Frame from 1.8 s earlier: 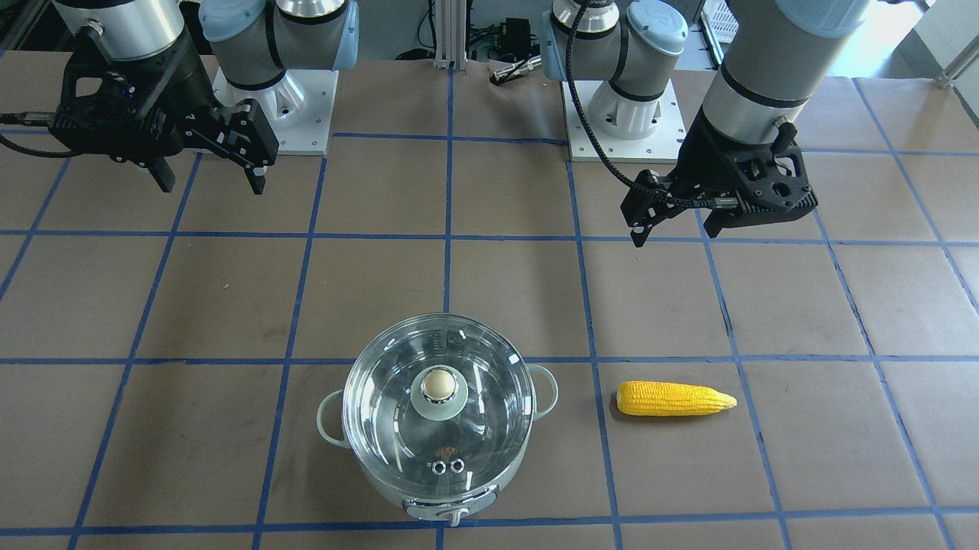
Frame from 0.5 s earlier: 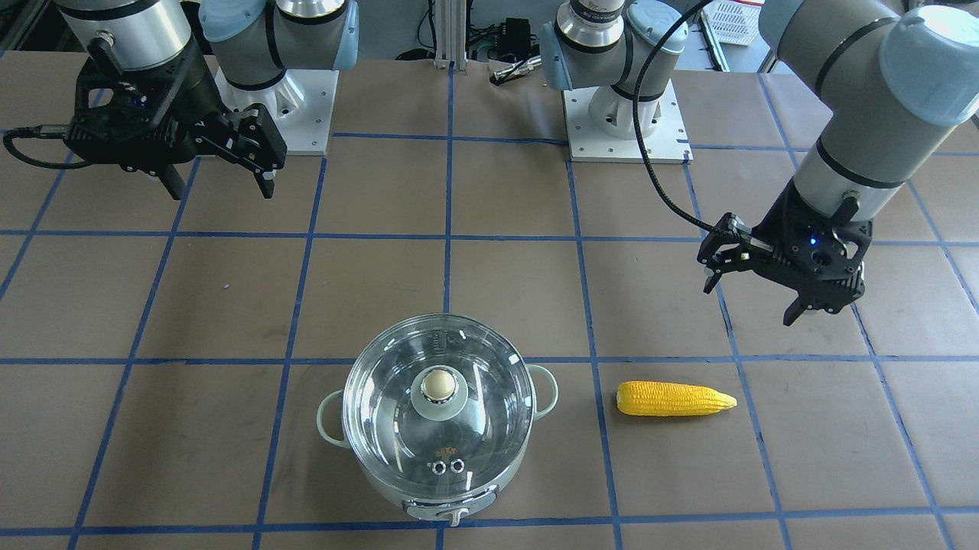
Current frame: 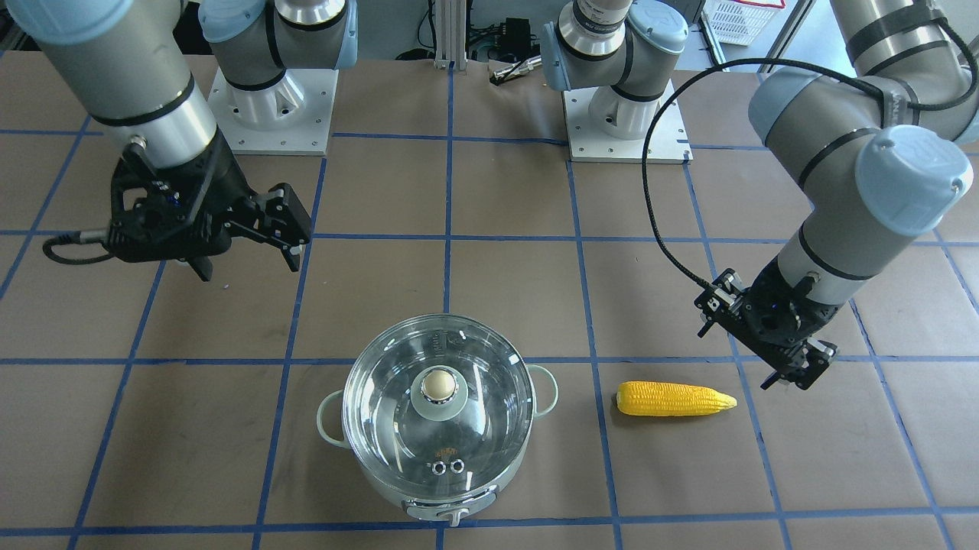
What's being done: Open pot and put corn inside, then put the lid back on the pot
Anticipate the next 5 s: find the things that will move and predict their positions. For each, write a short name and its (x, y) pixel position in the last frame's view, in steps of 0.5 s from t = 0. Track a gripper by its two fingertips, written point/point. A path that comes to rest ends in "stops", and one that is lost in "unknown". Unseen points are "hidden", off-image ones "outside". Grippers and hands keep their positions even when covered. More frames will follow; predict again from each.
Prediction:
glass pot lid: (439, 400) (439, 400) (439, 400) (439, 400) (436, 397) (387, 351) (338, 305) (300, 265) (284, 238) (267, 210) (261, 200)
yellow corn cob: (673, 399) (673, 399) (673, 399) (673, 399) (674, 399) (684, 400) (694, 401) (679, 396) (617, 381) (556, 366) (502, 373)
robot's left gripper: (764, 379)/(705, 334) (728, 407)/(691, 351) (700, 418)/(678, 360) (691, 426)/(675, 369) (685, 433)/(671, 377) (681, 430)/(667, 377) (691, 415)/(684, 389) (725, 410)/(713, 383) (725, 377)/(710, 357) (602, 370)/(587, 351) (484, 392)/(475, 373)
robot's right gripper: (293, 264)/(212, 271) (386, 355)/(306, 355) (449, 396)/(375, 394) (472, 399)/(401, 399) (464, 399)/(413, 400) (455, 398)/(417, 399) (412, 348)/(368, 350) (301, 224)/(255, 225) (286, 189)/(242, 189) stops

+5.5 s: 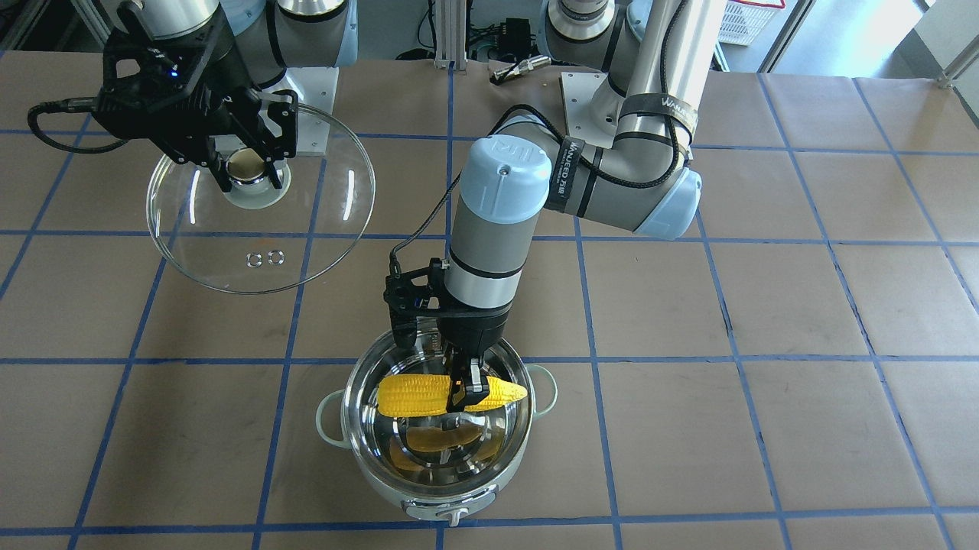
glass pot lid: (260, 200) (257, 201) (253, 202) (264, 237) (313, 290) (438, 363) (446, 380) (447, 389) (443, 394) stops
yellow corn cob: (450, 394) (445, 406) (440, 418) stops
robot's left gripper: (455, 411)/(450, 392) (454, 420)/(445, 392) (455, 422)/(433, 368) (517, 383)/(471, 330) (630, 369)/(555, 329) (687, 336)/(608, 318) (706, 276)/(630, 272) (695, 253)/(623, 249) stops
robot's right gripper: (279, 186)/(234, 188) (274, 187)/(229, 189) (272, 187)/(226, 189) (271, 202)/(225, 204) (331, 288)/(289, 286) (459, 358)/(420, 355) (469, 379)/(431, 376) (470, 385)/(432, 385) (458, 393)/(420, 393) stops

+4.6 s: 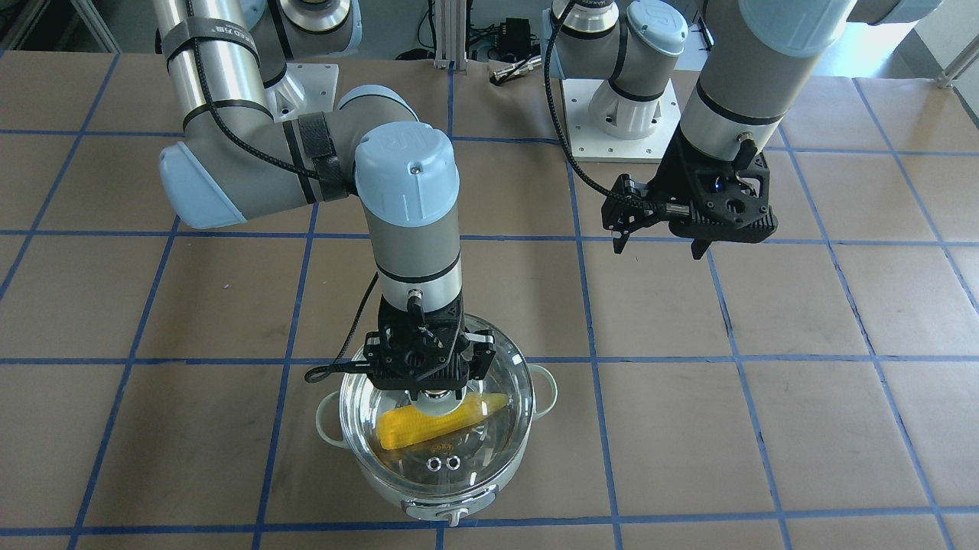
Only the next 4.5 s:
robot's right gripper: (456, 396)/(417, 395) (456, 397)/(418, 397) (456, 398)/(418, 398) (455, 398)/(417, 398) (457, 398)/(418, 398) (461, 386)/(386, 386) (334, 287)/(252, 284) (289, 164)/(204, 162) (287, 156)/(202, 154) (281, 158)/(195, 156)

